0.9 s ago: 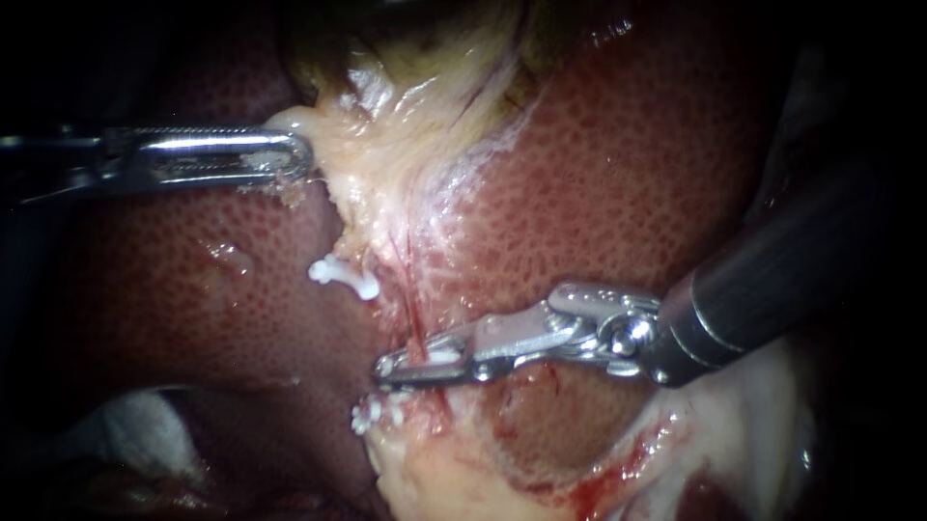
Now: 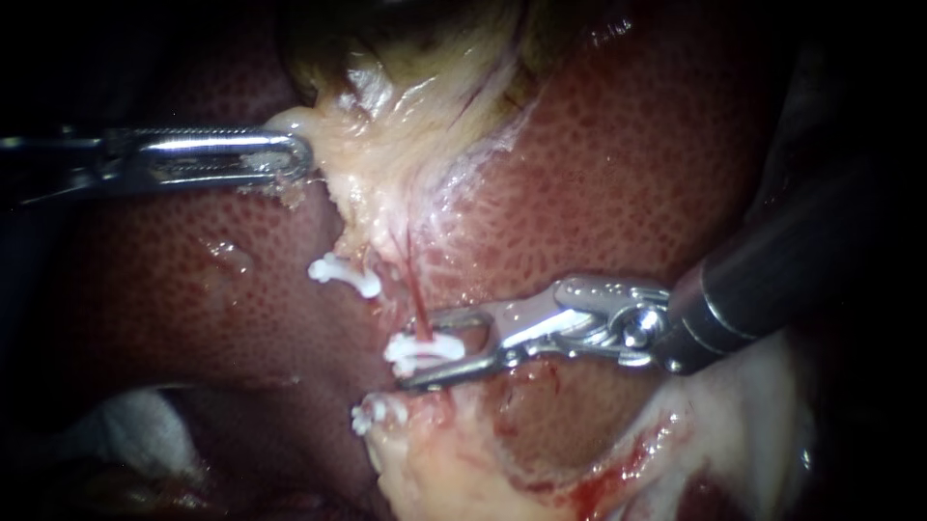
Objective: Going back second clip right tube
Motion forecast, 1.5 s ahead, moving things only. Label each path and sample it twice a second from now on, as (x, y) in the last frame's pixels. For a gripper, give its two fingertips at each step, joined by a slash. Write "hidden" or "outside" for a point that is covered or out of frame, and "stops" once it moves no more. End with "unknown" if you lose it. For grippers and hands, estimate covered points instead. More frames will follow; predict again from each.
white surgical clip: (424, 347) (423, 347) (429, 349) (456, 349)
gallbladder with fatty neck: (411, 95) (411, 97) (414, 100) (435, 116)
left gripper: (311, 149)/(309, 166) (311, 152)/(309, 169) (317, 155)/(314, 172) (391, 197)/(388, 214)
right gripper: (406, 326)/(398, 385) (477, 300)/(474, 365) (547, 259)/(553, 339) (553, 263)/(559, 343)

